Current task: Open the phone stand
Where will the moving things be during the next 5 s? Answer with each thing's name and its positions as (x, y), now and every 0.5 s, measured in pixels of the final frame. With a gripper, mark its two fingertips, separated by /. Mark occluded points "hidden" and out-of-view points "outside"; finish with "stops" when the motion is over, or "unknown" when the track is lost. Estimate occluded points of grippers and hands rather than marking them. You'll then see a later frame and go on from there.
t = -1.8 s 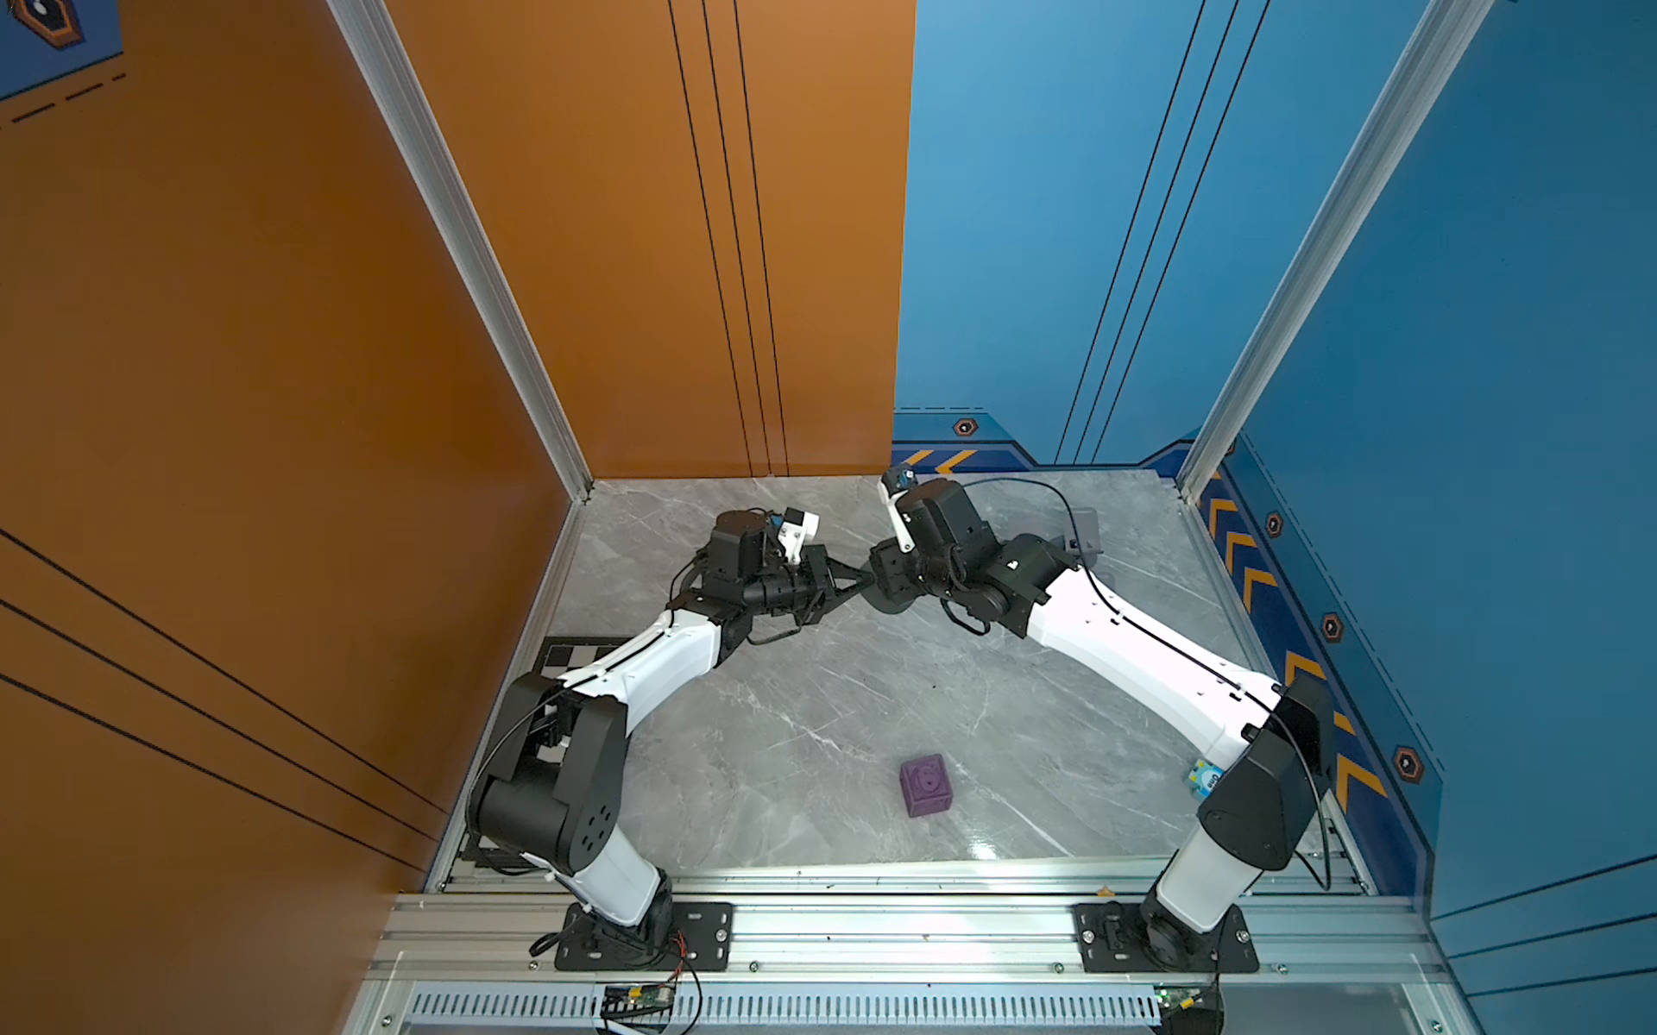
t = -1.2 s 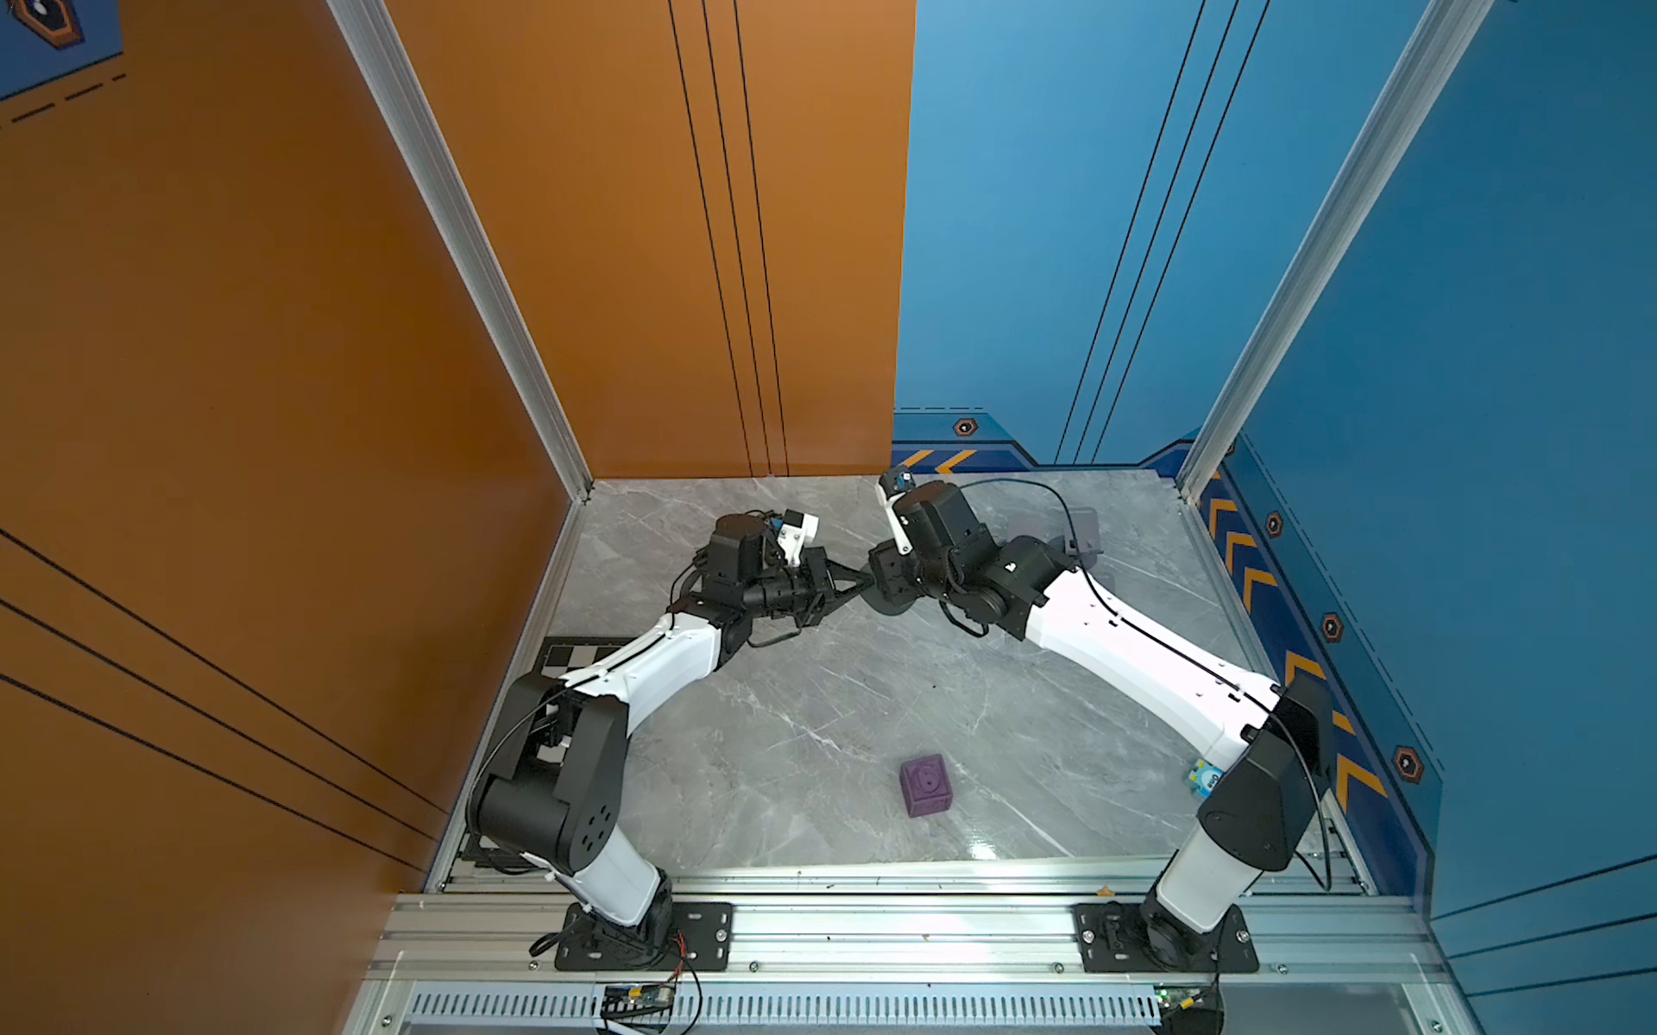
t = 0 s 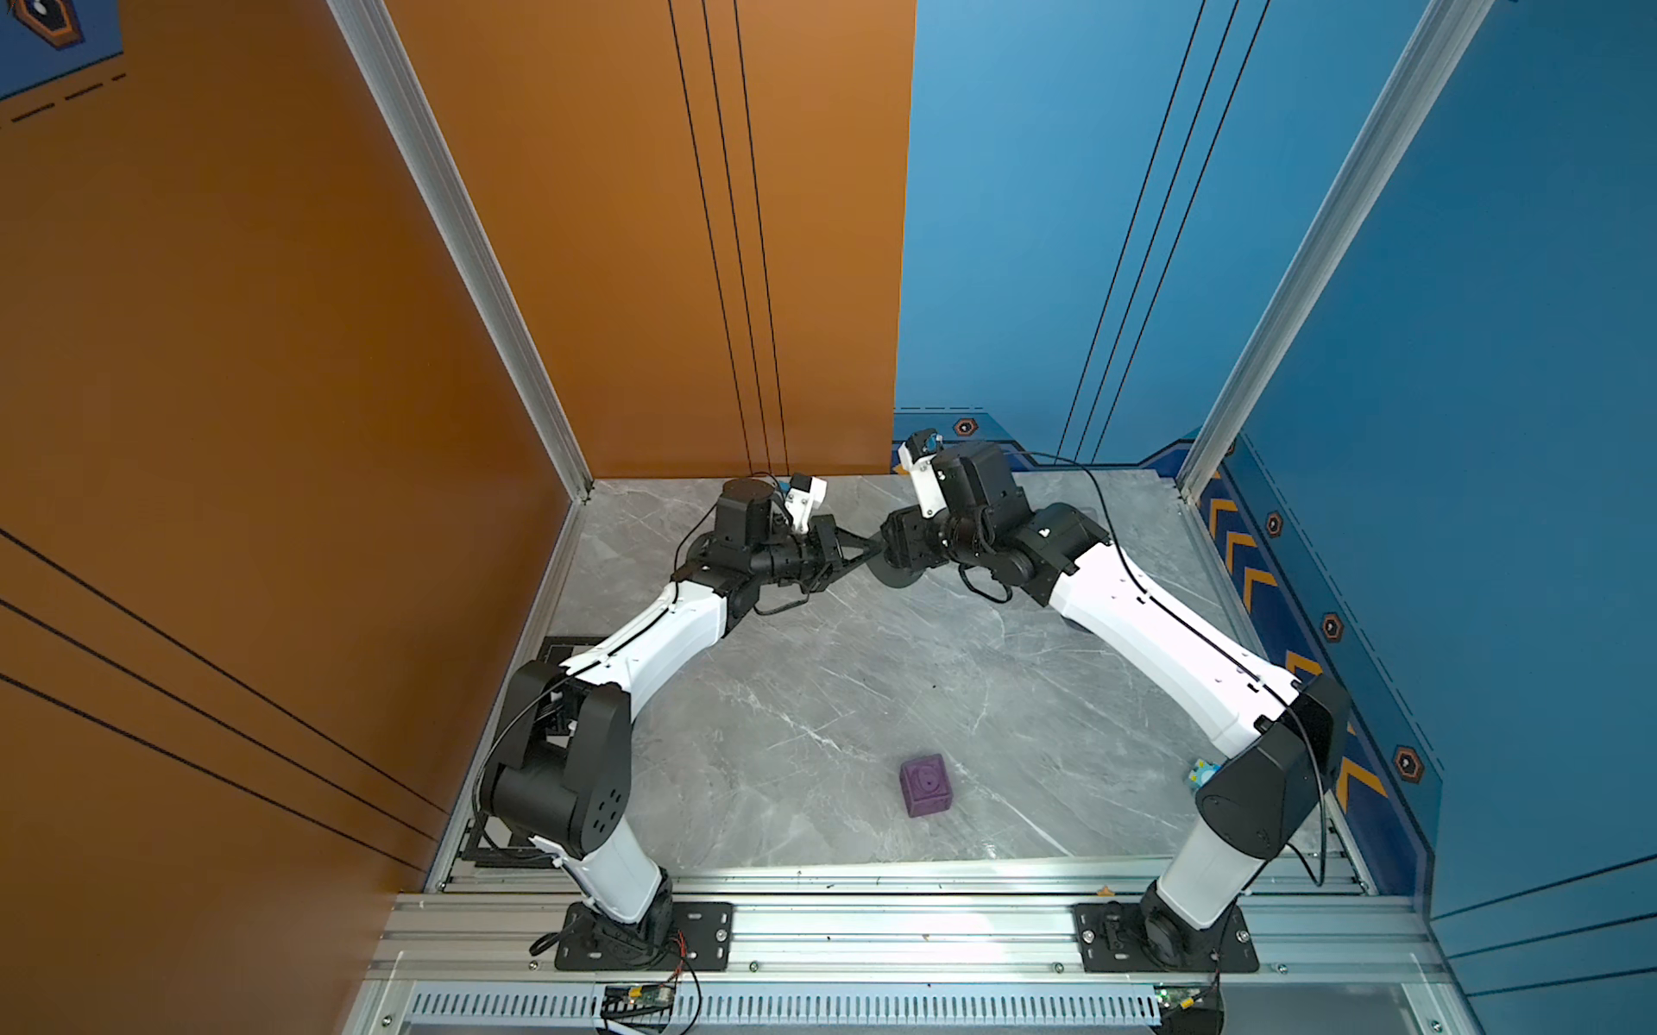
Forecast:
dark grey round-base phone stand: (893, 554) (886, 554) (888, 547) (938, 558) (997, 572) (1028, 589) (1030, 601) stops
robot's left gripper: (873, 550)/(874, 549) (866, 549)/(868, 547) (842, 552)/(869, 531) (806, 565)/(847, 534) (804, 577)/(846, 547) (809, 582)/(852, 553) (809, 582)/(852, 553) (809, 585)/(852, 555) (809, 585)/(852, 555) (805, 584)/(849, 555) (751, 585)/(805, 556)
robot's right gripper: (882, 531)/(920, 519) (874, 529)/(910, 519) (878, 519)/(913, 511) (923, 531)/(958, 526) (996, 560)/(1032, 558) (1018, 569)/(1054, 567) (1019, 578)/(1055, 576) (1019, 580)/(1056, 578) (1012, 579)/(1066, 577) (986, 535)/(1048, 530) (924, 520)/(985, 513)

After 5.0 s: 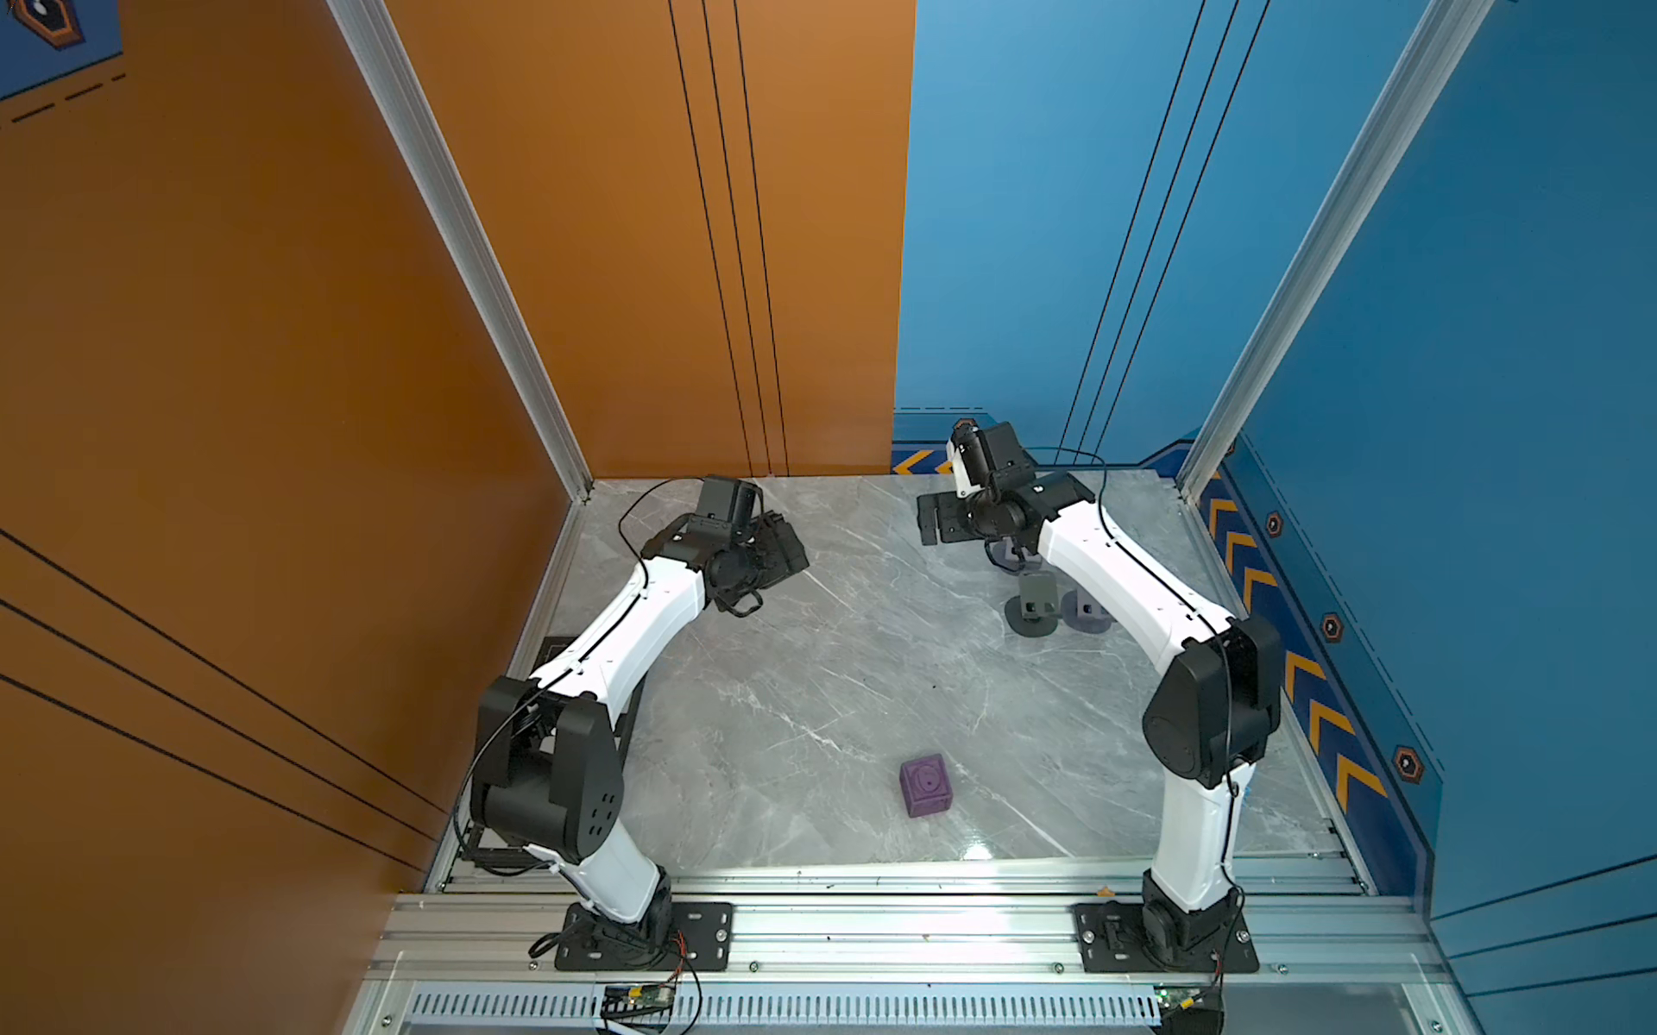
black folding phone stand: (728, 574) (728, 574) (728, 574) (728, 574) (728, 574) (727, 574) (725, 574) (729, 560) (749, 562) (774, 587) (792, 582)
robot's left gripper: (747, 584)/(801, 555) (715, 562)/(771, 540) (693, 564)/(746, 540) (694, 576)/(743, 551) (696, 585)/(743, 561) (703, 585)/(742, 566) (705, 584)/(741, 567) (708, 569)/(745, 551) (735, 563)/(771, 538) (756, 596)/(780, 559) (779, 602)/(791, 560)
robot's right gripper: (920, 521)/(981, 514) (877, 535)/(935, 527) (854, 554)/(909, 546) (849, 556)/(903, 548) (860, 547)/(914, 542) (865, 544)/(920, 539) (865, 547)/(920, 542) (855, 539)/(908, 540) (834, 541)/(884, 548) (823, 567)/(872, 575) (818, 578)/(861, 586)

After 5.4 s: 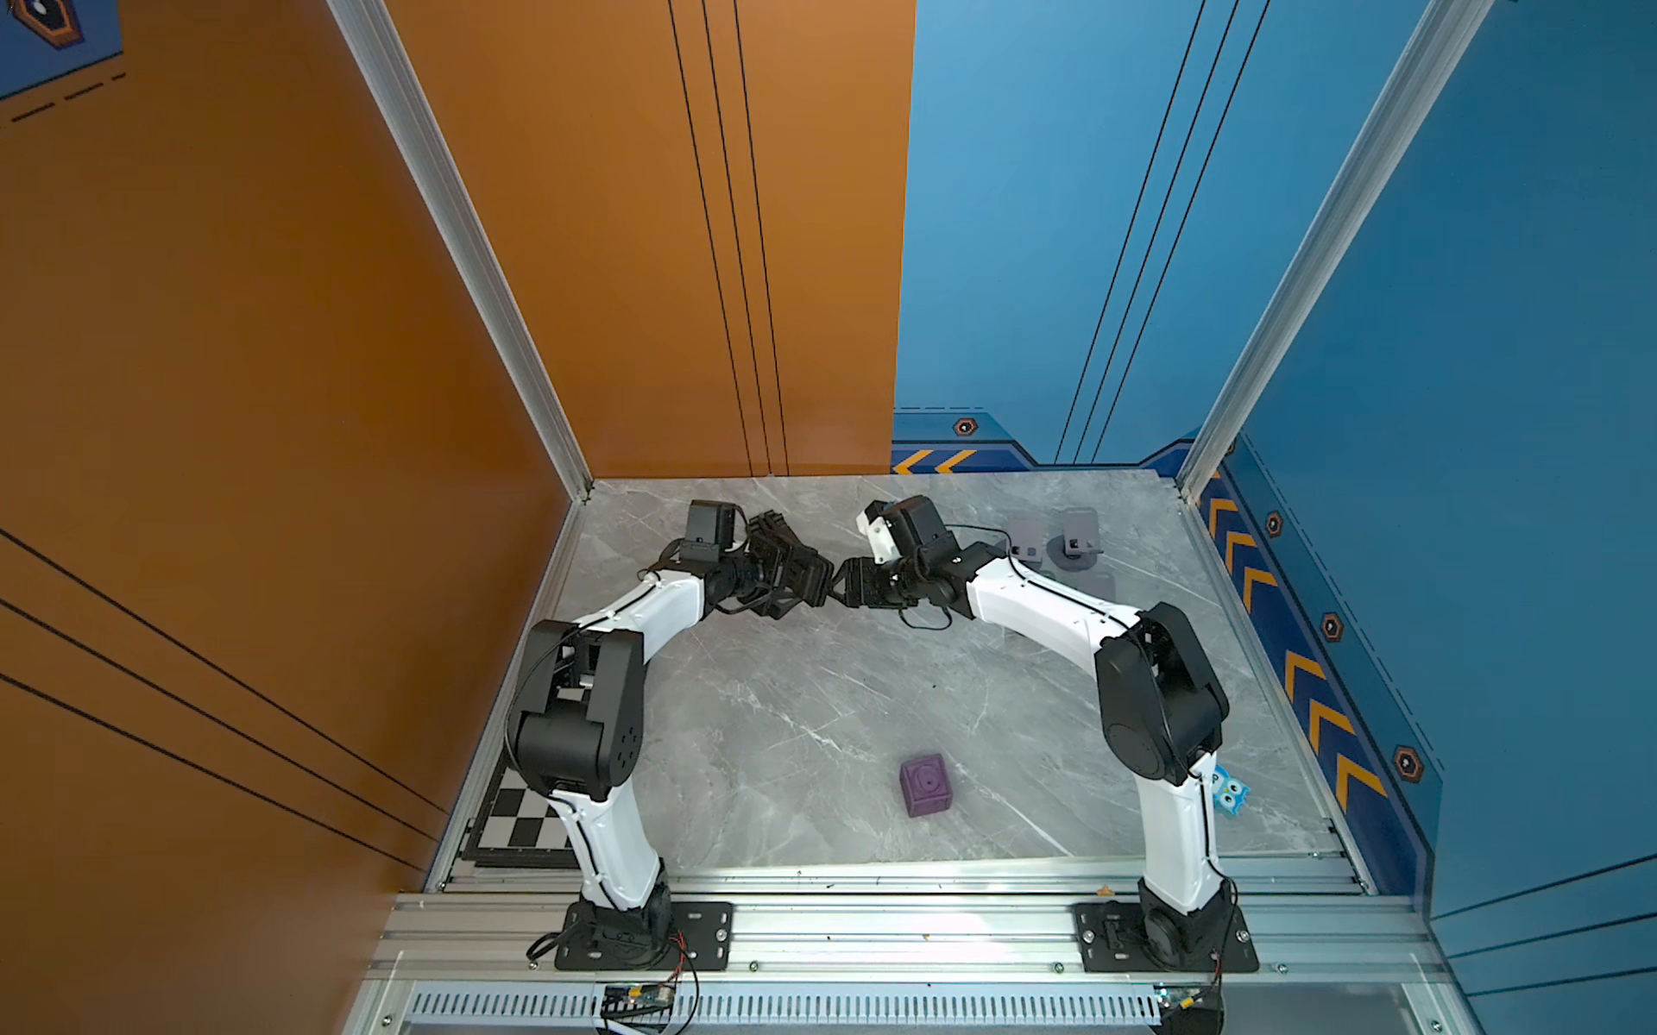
black folding phone stand: (808, 577) (816, 577) (823, 572) (834, 572) (847, 572) (861, 568) (870, 565) (869, 560) (869, 561) (880, 577) (886, 600)
robot's left gripper: (805, 594)/(815, 552) (817, 596)/(828, 554) (825, 588)/(836, 547) (836, 592)/(850, 551) (844, 590)/(858, 549) (857, 592)/(871, 551) (858, 580)/(870, 540) (856, 577)/(869, 538) (846, 584)/(871, 539) (817, 579)/(858, 550) (844, 581)/(878, 583)
robot's right gripper: (828, 591)/(858, 592) (832, 593)/(859, 594) (837, 583)/(847, 583) (836, 571)/(841, 572) (850, 571)/(854, 571) (868, 572)/(872, 572) (889, 569)/(893, 570) (885, 565)/(889, 566) (883, 567)/(887, 567) (896, 582)/(901, 582) (901, 604)/(906, 603)

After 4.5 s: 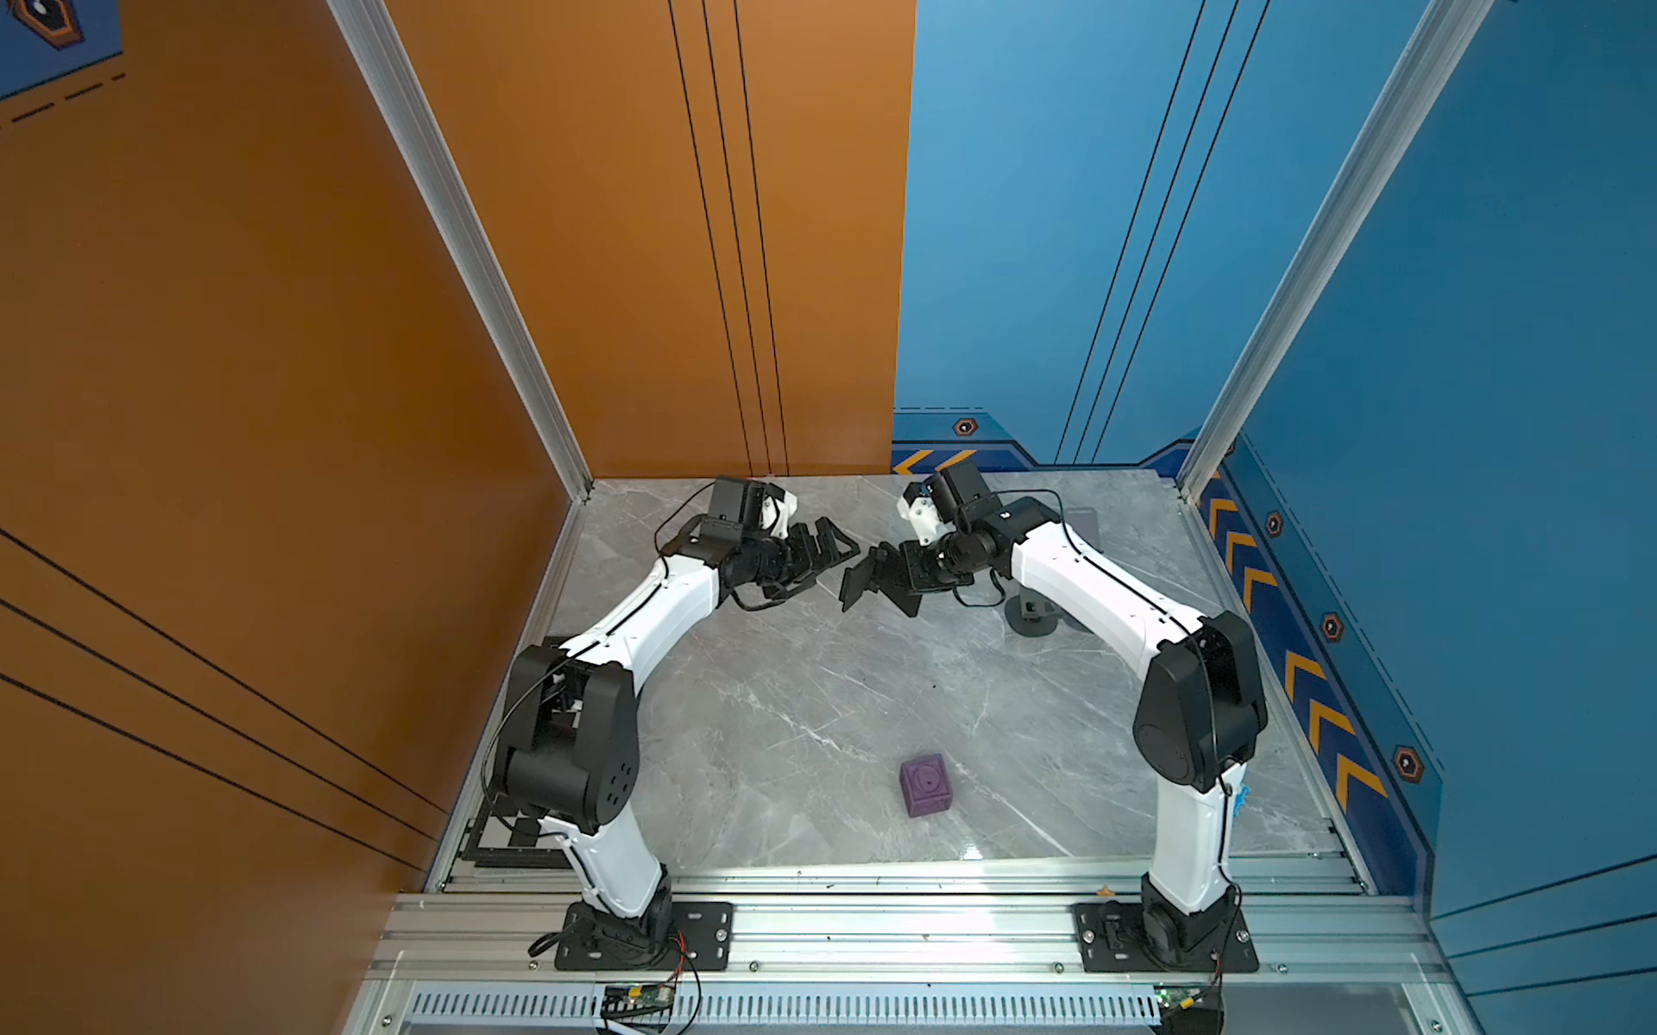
black folding phone stand: (880, 577) (886, 600) (886, 603) (886, 608) (888, 613) (893, 613) (888, 616) (893, 608) (898, 603) stops
robot's left gripper: (817, 579)/(858, 550) (844, 581)/(878, 583) (849, 595)/(876, 599) (854, 603)/(865, 605) (859, 607)/(869, 610) (867, 604)/(876, 607) (868, 602)/(877, 604) (879, 586)/(888, 588) (890, 575)/(899, 577) (905, 568)/(913, 570) (903, 563)/(912, 566)
robot's right gripper: (896, 582)/(901, 582) (901, 604)/(906, 603) (901, 607)/(906, 606) (901, 612)/(906, 611) (906, 614)/(911, 613) (907, 614)/(912, 614) (899, 621)/(903, 621) (898, 612)/(901, 612) (899, 603)/(902, 604) stops

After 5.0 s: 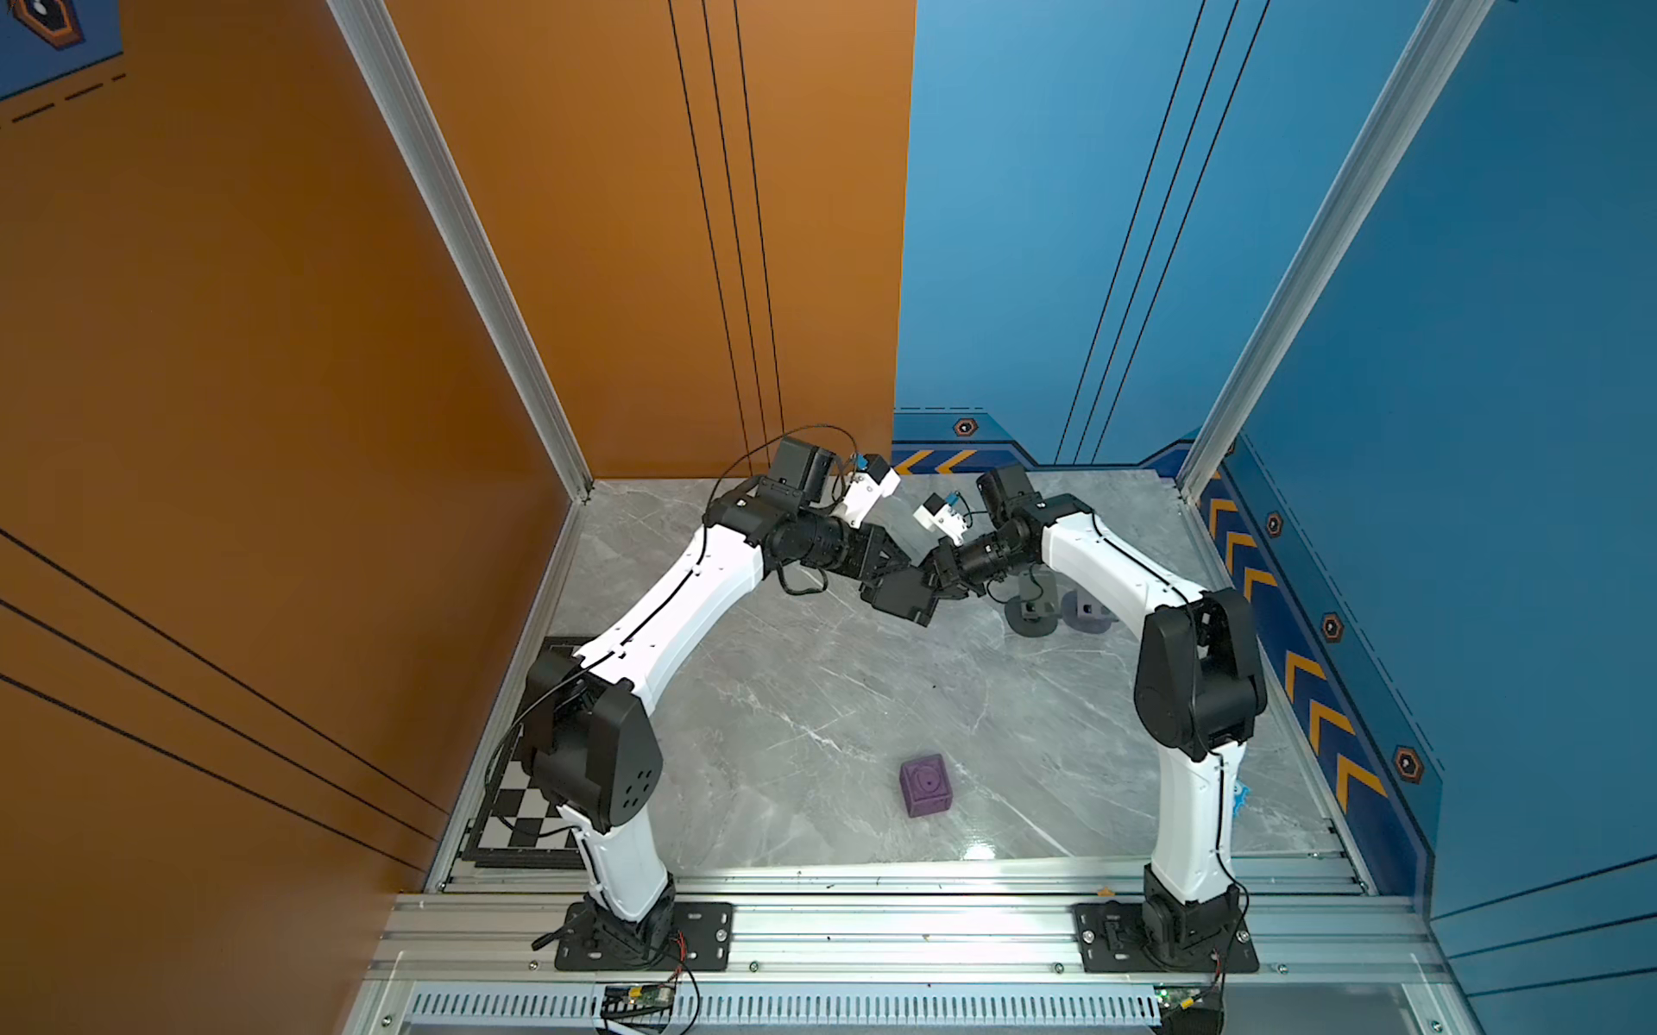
black folding phone stand: (901, 593) (914, 572) (935, 549) (1030, 484) (1110, 473) (1120, 489) (1113, 507) (1093, 507) (1103, 510) (1105, 514) (1106, 527)
robot's left gripper: (903, 563)/(912, 566) (816, 489)/(880, 501) (797, 549)/(860, 551) (808, 563)/(868, 565) (847, 555)/(906, 557) (882, 557)/(938, 558) stops
robot's right gripper: (903, 592)/(906, 593) (923, 577)/(927, 579) (946, 558)/(949, 560) (1038, 498)/(1040, 501) (1130, 485)/(1131, 489) (1125, 517)/(1126, 522) (1123, 524)/(1124, 528) (1101, 526)/(1102, 530) (1112, 528)/(1113, 532) (1114, 536)/(1116, 541) (1110, 542)/(1116, 555)

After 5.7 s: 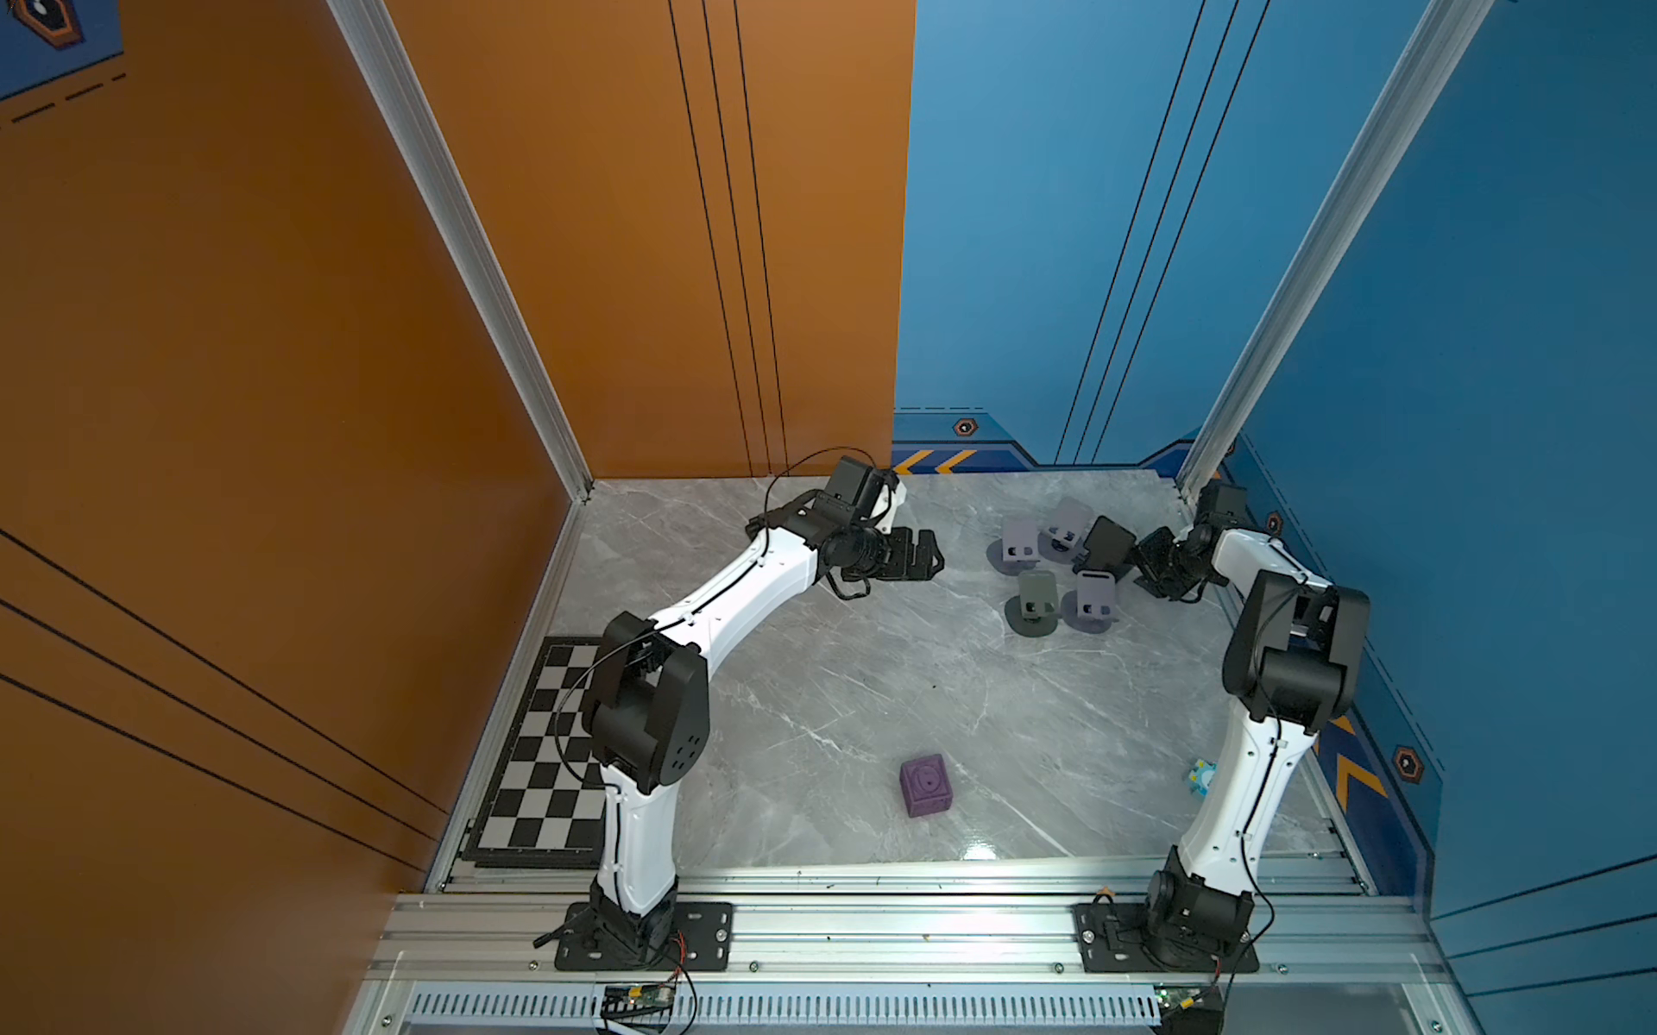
black folding phone stand: (777, 538) (777, 538) hidden (777, 538) (777, 538) (777, 538) (778, 537) (779, 536) (799, 584) (812, 618) (816, 626)
robot's left gripper: (888, 566)/(943, 564) (882, 573)/(938, 571) (836, 553)/(896, 545) (779, 531)/(837, 512) (747, 546)/(796, 522) (747, 550)/(791, 523) (749, 557)/(794, 531) (764, 543)/(786, 530) (777, 588)/(805, 581) (789, 625)/(824, 622) (785, 627)/(843, 625)
robot's right gripper: (1123, 560)/(1136, 580) (1135, 547)/(1153, 568) (1088, 527)/(1137, 562) (965, 534)/(1018, 550) (893, 536)/(944, 544) (880, 535)/(929, 543) (890, 533)/(938, 544) (893, 530)/(939, 543) (882, 535)/(928, 547) (883, 556)/(931, 565) (883, 557)/(931, 566)

